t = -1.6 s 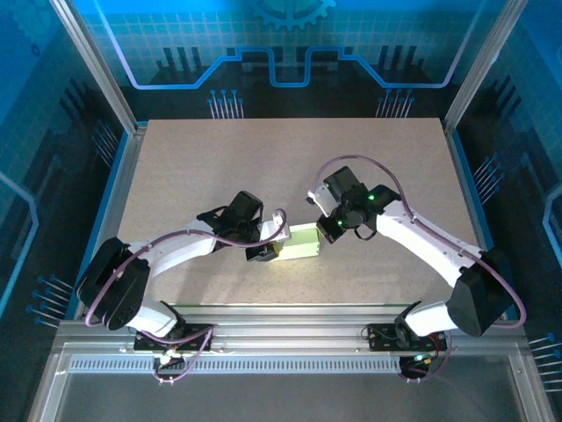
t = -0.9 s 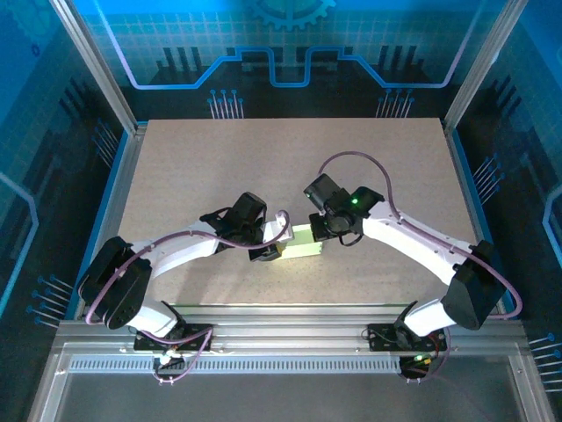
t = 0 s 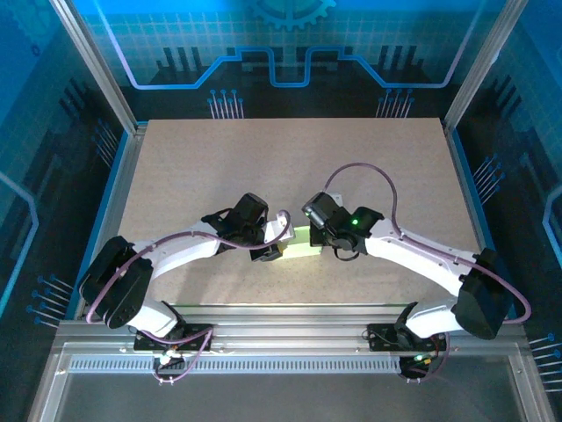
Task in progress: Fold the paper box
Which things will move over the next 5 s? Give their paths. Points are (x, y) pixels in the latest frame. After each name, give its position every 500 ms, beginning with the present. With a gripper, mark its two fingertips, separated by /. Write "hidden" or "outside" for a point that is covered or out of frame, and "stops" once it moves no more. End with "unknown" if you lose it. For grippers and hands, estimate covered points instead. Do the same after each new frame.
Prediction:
robot's left gripper: (277, 239)/(281, 252) (276, 239)/(280, 257) (276, 237)/(280, 255) (273, 231)/(281, 259) (258, 218)/(276, 247) (250, 229)/(262, 239) (261, 236)/(266, 241) (267, 237)/(267, 237) (269, 232)/(269, 232) (269, 232)/(269, 232) (267, 230)/(277, 232)

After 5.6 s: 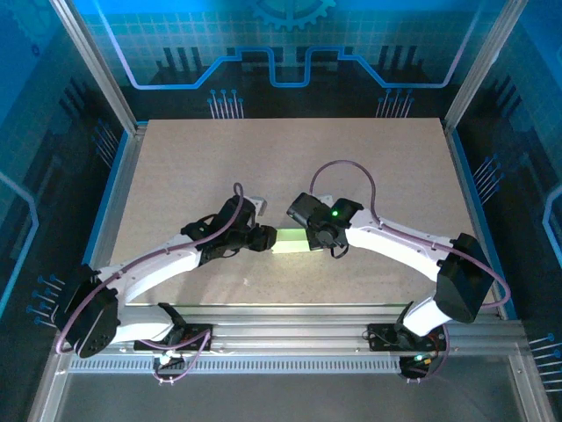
light green paper box: (298, 240) (300, 239) (304, 237) (307, 235) stops
robot's left gripper: (258, 232)/(273, 235) (263, 231)/(274, 233) (270, 227)/(280, 230) (273, 225)/(283, 228) (276, 224)/(285, 227) (276, 224)/(286, 227) (276, 224)/(286, 227) (275, 223)/(286, 227) (261, 232)/(282, 240) (257, 233)/(278, 243) (270, 220)/(283, 226)
robot's right gripper: (326, 234)/(327, 234) (327, 235)/(328, 235) (332, 233)/(332, 233) (334, 230)/(335, 230) (329, 230)/(339, 229) (330, 231)/(341, 230) (334, 228)/(341, 227) stops

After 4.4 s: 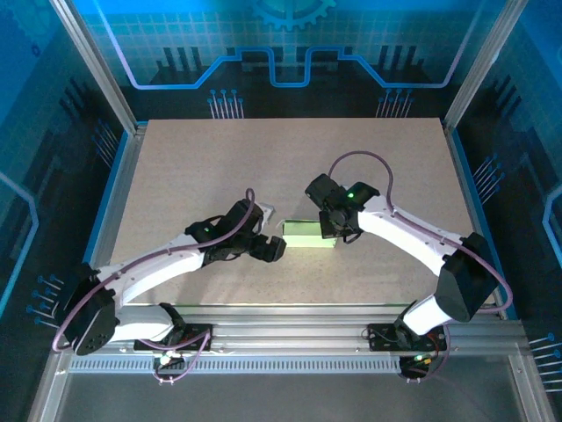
robot's left gripper: (255, 235)/(280, 246) (268, 221)/(282, 226) (274, 221)/(282, 225) (279, 221)/(280, 221) (281, 220)/(281, 220) (281, 218)/(281, 218) (284, 216)/(284, 216) (284, 217)/(284, 217) (286, 222)/(286, 222) (287, 226)/(288, 226) (292, 225)/(292, 225)
robot's right gripper: (339, 228)/(339, 228) (338, 228)/(338, 228) (338, 228)/(338, 228) (337, 228)/(338, 228) (339, 227)/(340, 227) (338, 224)/(338, 224) (338, 225)/(339, 225) (338, 225)/(339, 225) (340, 227)/(340, 227) (342, 229)/(342, 229) (331, 222)/(349, 220)

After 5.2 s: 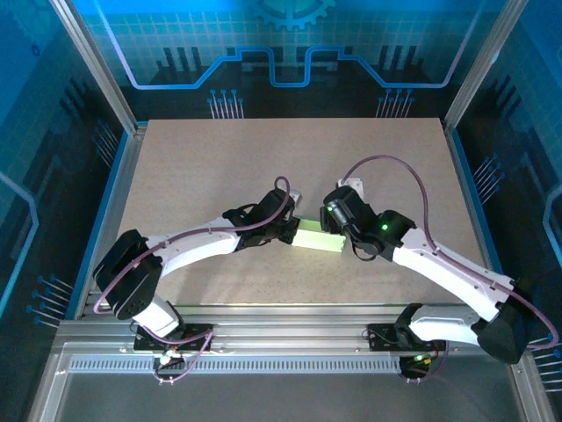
robot's left gripper: (292, 225)/(292, 225) (291, 225)/(294, 226) (279, 227)/(295, 236) (282, 232)/(303, 248) (282, 239)/(302, 256) (280, 234)/(303, 235) (283, 243)/(304, 241) (281, 240)/(306, 240) (295, 216)/(316, 232) (303, 231)/(313, 253) (305, 235)/(311, 251)
robot's right gripper: (329, 212)/(353, 211) (323, 224)/(343, 223) (323, 224)/(343, 224) (325, 223)/(344, 223) (324, 219)/(343, 220) (325, 219)/(343, 220) (327, 220)/(345, 221) (324, 217)/(350, 219) (356, 226)/(379, 235) (363, 230)/(384, 240) (361, 232)/(381, 242)

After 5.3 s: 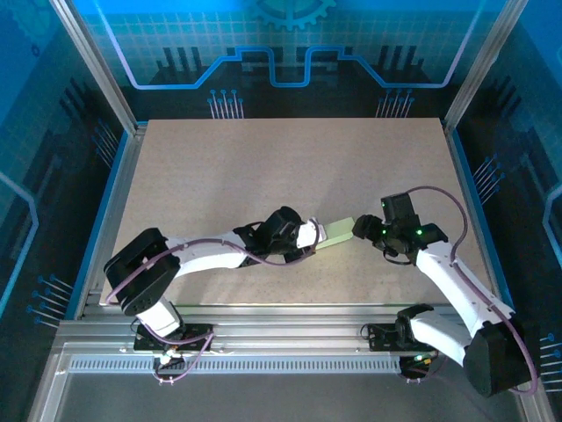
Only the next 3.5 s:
light green paper box: (328, 235) (316, 207) (295, 192) (293, 195) stops
robot's left gripper: (308, 233)/(312, 246) (297, 210)/(303, 222) (286, 199)/(289, 208) (281, 195)/(292, 219) (251, 186)/(279, 201) (202, 198)/(233, 201) (187, 201)/(217, 202) (184, 199)/(213, 198)
robot's right gripper: (359, 229)/(379, 240) (357, 222)/(376, 234) (358, 221)/(377, 234) (360, 221)/(378, 234) (356, 216)/(375, 229) (375, 201)/(404, 209) (371, 202)/(401, 202) (365, 200)/(394, 197)

